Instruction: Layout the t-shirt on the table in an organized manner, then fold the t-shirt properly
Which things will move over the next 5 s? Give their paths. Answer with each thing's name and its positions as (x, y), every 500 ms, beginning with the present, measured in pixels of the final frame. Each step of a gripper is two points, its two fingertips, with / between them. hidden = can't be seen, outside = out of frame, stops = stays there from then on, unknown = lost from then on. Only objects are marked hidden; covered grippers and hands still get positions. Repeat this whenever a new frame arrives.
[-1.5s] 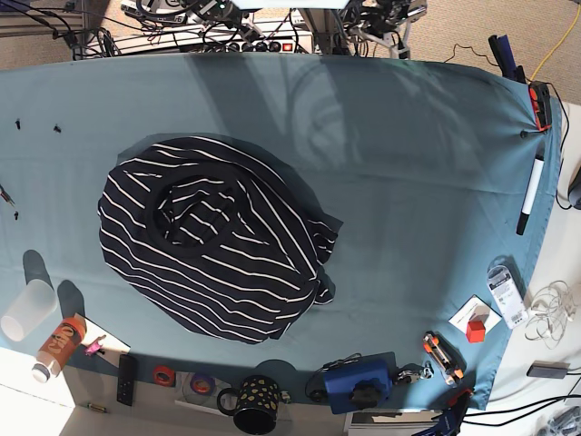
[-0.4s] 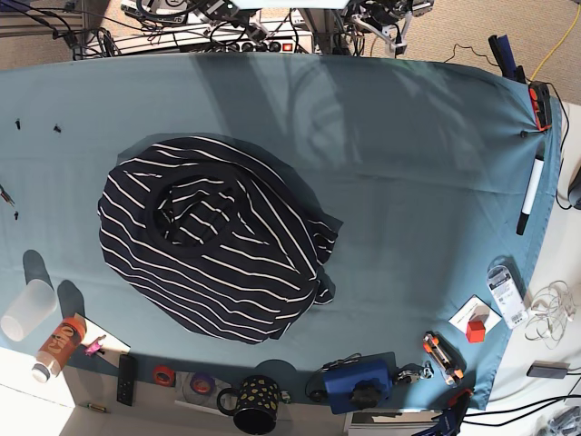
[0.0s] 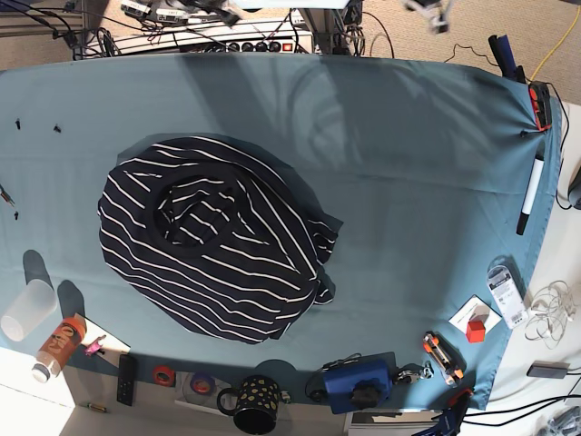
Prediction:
navy striped t-shirt: (211, 241) (211, 241) (211, 241) (211, 241) (211, 241) (211, 241) (212, 245) (215, 254) (211, 258) stops
robot's left gripper: (414, 8)/(413, 8) (473, 5)/(472, 5) (483, 27)/(482, 27) (494, 102)/(493, 101) (508, 121)/(481, 111) (508, 121)/(481, 111) (508, 122)/(481, 112) (510, 127)/(483, 116) (496, 126)/(470, 114) (378, 162)/(353, 139) (305, 188)/(290, 162)
robot's right gripper: outside outside (175, 2)/(175, 2) (147, 96)/(146, 96) (135, 143)/(112, 155) (150, 170)/(130, 179) (139, 178)/(138, 179) (106, 249)/(104, 250) (53, 238)/(52, 237) (55, 228)/(53, 227) (57, 225)/(55, 224)

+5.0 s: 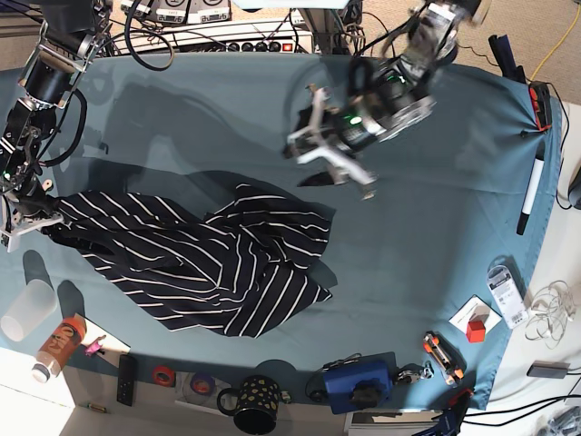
navy striped t-shirt: (210, 258) (210, 260) (211, 261) (206, 266) (216, 257) (241, 251) (255, 254) (265, 257) stops
robot's left gripper: (305, 188)/(290, 162) (261, 216)/(251, 191) (258, 214)/(256, 210) (292, 261)/(291, 260) (381, 273)/(379, 272) (483, 297)/(481, 296) (496, 338)/(494, 337) (508, 361)/(474, 355) (431, 289)/(403, 267) (341, 222)/(325, 192) (340, 216)/(329, 194)
robot's right gripper: (57, 225)/(55, 224) (58, 223)/(56, 222) (57, 221)/(55, 221) (96, 255)/(95, 255) (43, 272)/(42, 271) (32, 267)/(31, 267) (50, 265)/(49, 264) (62, 266)/(61, 265) (62, 262)/(61, 261) stops

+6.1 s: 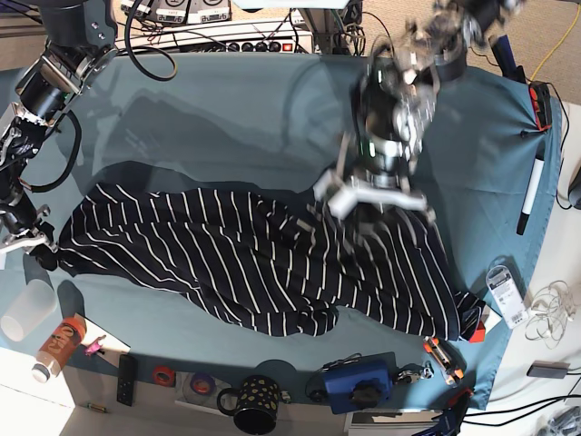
navy striped t-shirt: (273, 257) (290, 256) (290, 239) (290, 239) (290, 239) (291, 240) (291, 241) (292, 241) stops
robot's left gripper: (370, 224)/(369, 223) (482, 214)/(481, 213) (496, 233)/(475, 220) (459, 178)/(444, 160) (471, 178)/(456, 162) (463, 194)/(448, 177) (461, 184)/(460, 184) (459, 171)/(458, 171) (456, 134)/(455, 134) (441, 130)/(440, 130) (440, 132)/(439, 131)
robot's right gripper: (61, 262)/(60, 262) (58, 261)/(57, 260) (58, 259)/(57, 258) (59, 257)/(57, 257) (59, 257)/(57, 257) (59, 258)/(58, 257) (72, 264)/(67, 262) (25, 259)/(22, 257) (70, 173)/(67, 170) (132, 184)/(127, 181) (133, 215)/(132, 214)

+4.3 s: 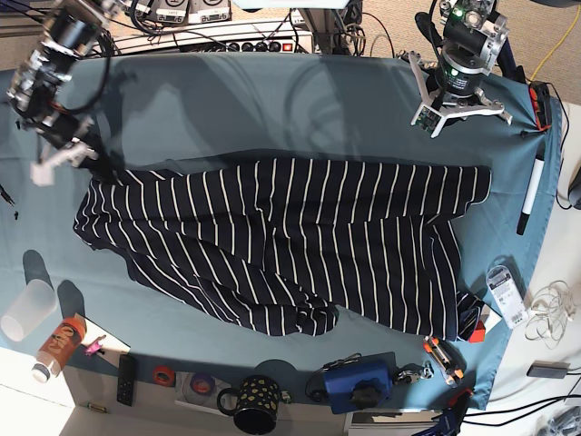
robot's left gripper: (441, 131)/(440, 130) (440, 131)/(439, 130) (439, 134)/(437, 133) (437, 134)/(436, 133) (435, 134)/(434, 133) (434, 135)/(433, 135) (432, 140)/(430, 140) (432, 141)/(430, 140) (432, 140)/(430, 140) (430, 143)/(429, 142) (431, 161)/(430, 160)
robot's right gripper: (118, 172)/(114, 169) (132, 211)/(132, 210) (91, 245)/(90, 245) (111, 281)/(110, 281) (173, 297)/(160, 301) (81, 341)/(72, 340) (98, 217)/(88, 216) (143, 214)/(133, 211) (144, 243)/(134, 241) (154, 245)/(142, 242) (163, 240)/(162, 239)

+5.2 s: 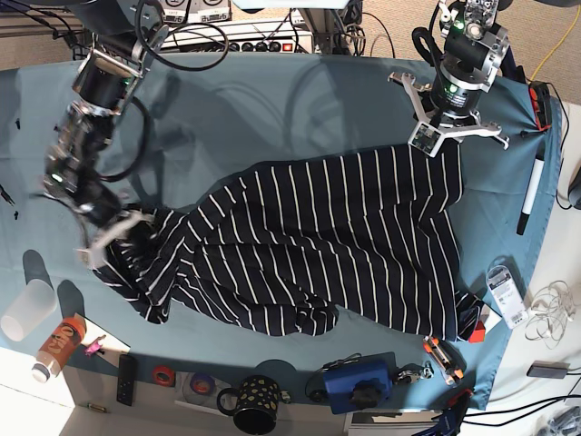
navy striped t-shirt: (299, 243) (295, 242) (293, 243) (292, 244) (292, 241) (302, 215) (309, 196) (292, 225) (291, 283) (304, 354) (286, 361)
robot's left gripper: (431, 161)/(430, 160) (431, 160)/(410, 147) (423, 159)/(408, 143) (419, 165)/(418, 164) (463, 163)/(461, 162) (485, 135)/(483, 134) (513, 113)/(511, 112) (471, 215)/(469, 214) (475, 337)/(473, 337) outside outside
robot's right gripper: (155, 238)/(154, 237) (111, 209)/(110, 209) (114, 199)/(113, 199) (114, 199)/(113, 199) (102, 200)/(101, 200) (90, 155)/(89, 155) (99, 108)/(99, 109) (61, 198)/(60, 198) (82, 351)/(81, 351) outside (51, 432)/(51, 431)

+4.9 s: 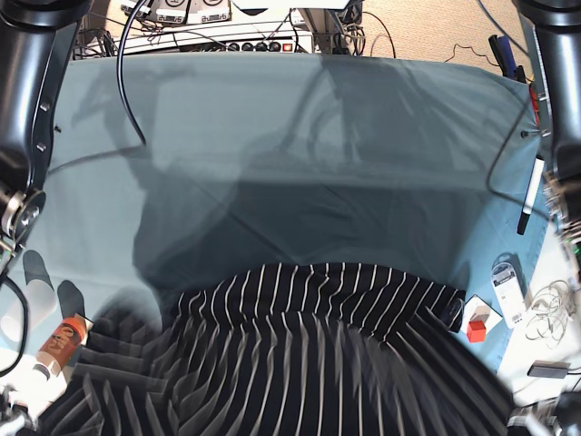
navy striped t-shirt: (286, 363) (286, 350) (313, 286) (309, 241) (314, 204) (316, 195) (316, 193) stops
robot's left gripper: outside (535, 347)/(534, 347) (515, 225)/(514, 225) (508, 154)/(506, 153) (521, 105)/(520, 105) (520, 100)/(518, 100) (528, 103)/(526, 102) (528, 103)/(526, 103) (528, 106)/(526, 105) (538, 114)/(523, 112) (543, 121)/(527, 118)
robot's right gripper: outside (50, 419)/(49, 419) (78, 266)/(78, 266) (89, 169)/(89, 169) (92, 102)/(91, 102) (90, 93)/(89, 93) (132, 80)/(131, 81) (165, 48)/(156, 57) (135, 76)/(126, 87) (82, 132)/(70, 140) (105, 163)/(95, 166)

